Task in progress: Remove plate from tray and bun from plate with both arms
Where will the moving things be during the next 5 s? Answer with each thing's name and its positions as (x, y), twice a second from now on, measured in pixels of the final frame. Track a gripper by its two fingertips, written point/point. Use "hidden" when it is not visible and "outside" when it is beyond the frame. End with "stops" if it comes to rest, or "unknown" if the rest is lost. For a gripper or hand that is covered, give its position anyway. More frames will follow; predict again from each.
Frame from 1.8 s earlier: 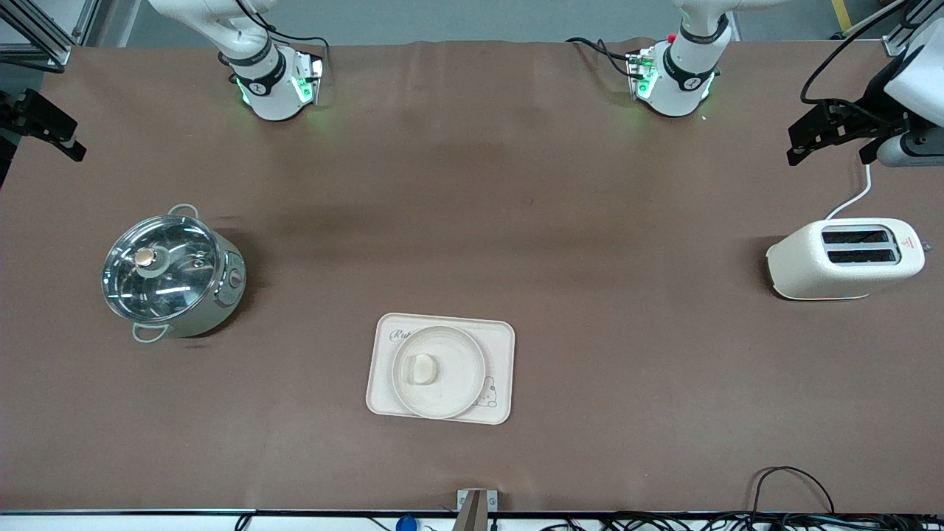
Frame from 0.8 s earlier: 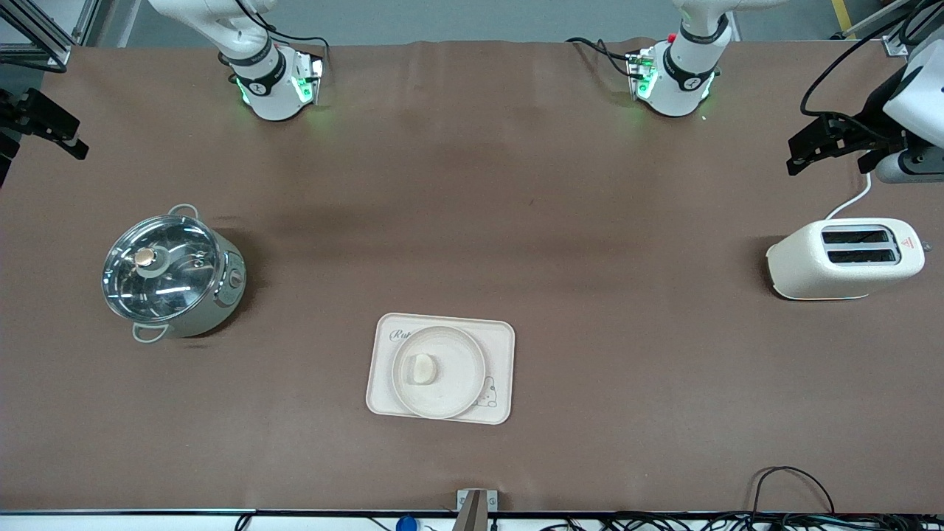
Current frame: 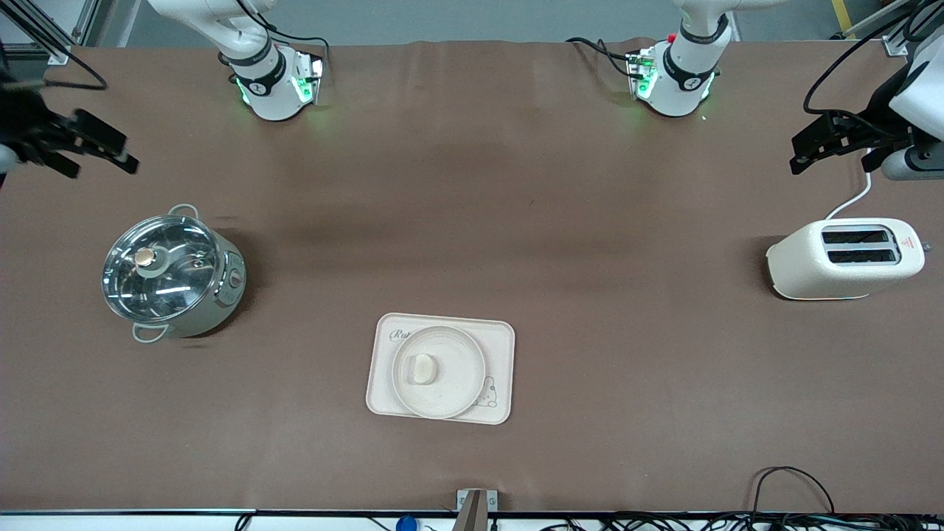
round cream plate: (440, 372) (440, 372) (440, 372) (440, 372) (440, 372) (440, 372) (440, 372) (440, 372) (444, 371) (448, 371) (456, 352)
small white bun: (423, 369) (423, 369) (423, 369) (423, 369) (423, 369) (423, 369) (423, 369) (424, 369) (428, 368) (432, 368) (440, 350)
robot's left gripper: (795, 169)/(861, 167) (800, 170)/(865, 167) (802, 170)/(868, 167) (800, 172)/(865, 169) (784, 183)/(847, 181) (782, 191)/(844, 189) (785, 194)/(848, 192) (791, 193)/(854, 190) stops
robot's right gripper: (80, 173)/(135, 169) (219, 243)/(267, 244) (310, 309)/(349, 318) (349, 363)/(384, 374) (372, 373)/(392, 379) (383, 369)/(401, 371) (386, 365)/(402, 367) (397, 365)/(403, 366) (403, 366)/(406, 367) (404, 367)/(407, 367) (417, 353)/(420, 353)

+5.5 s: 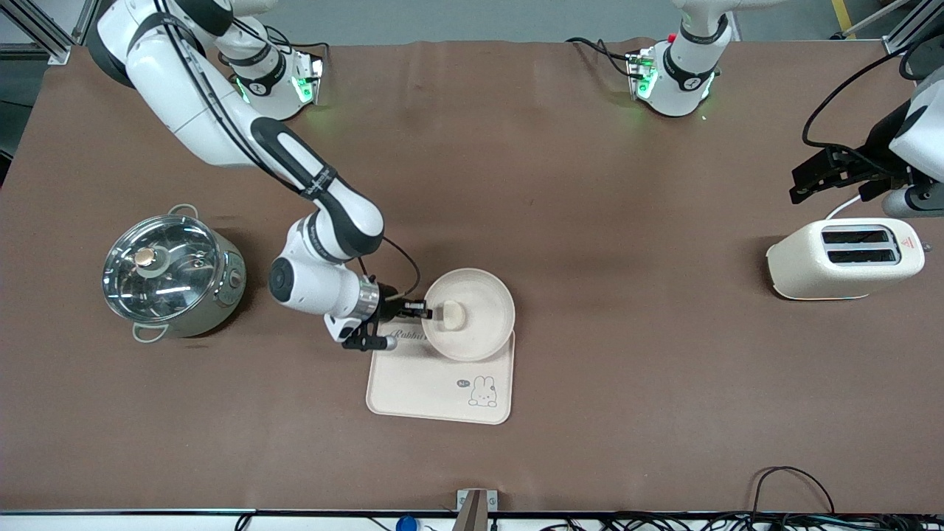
round cream plate: (468, 314) (468, 279) (457, 266) stops
small white bun: (453, 314) (454, 278) (442, 266) (438, 265) (438, 265) hidden hidden hidden hidden hidden hidden
robot's left gripper: (795, 198)/(859, 196) (813, 201)/(876, 196) (749, 240)/(807, 234) (603, 281)/(652, 273) (497, 285)/(539, 273) (433, 279)/(473, 280) (424, 263)/(454, 270) (426, 262)/(451, 269) (431, 265)/(447, 270) (431, 276)/(448, 279) (555, 313)/(574, 310)
robot's right gripper: (428, 315)/(430, 315) (431, 277)/(433, 277) (416, 267)/(418, 266) (410, 266)/(421, 263) (370, 272)/(399, 267) (286, 284)/(322, 278) (149, 272)/(199, 269) (30, 230)/(92, 234) outside/(59, 191) outside/(63, 186) outside/(61, 183)

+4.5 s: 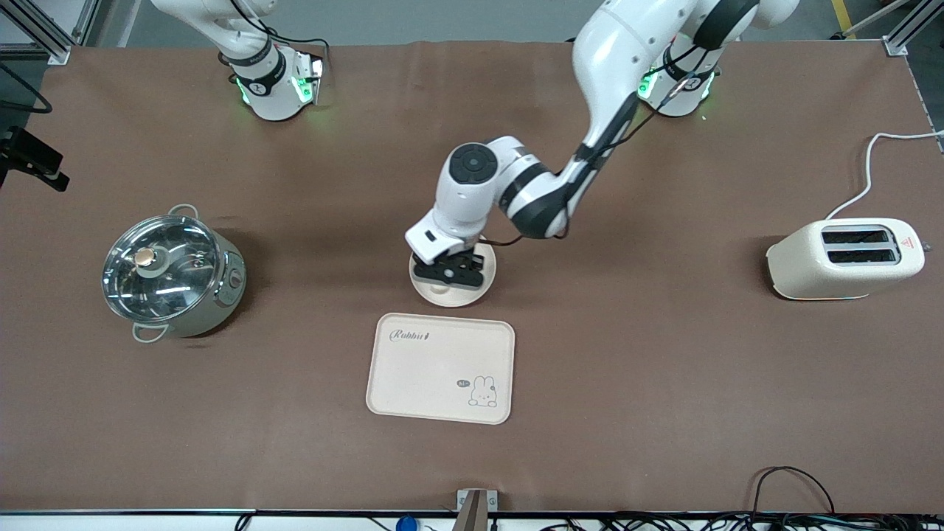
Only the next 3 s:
robot's left gripper: (432, 277)/(449, 280) (557, 314)/(576, 310) (666, 329)/(683, 323) (663, 325)/(678, 319) (661, 334)/(697, 320) (737, 330)/(786, 315) (818, 206)/(888, 198)

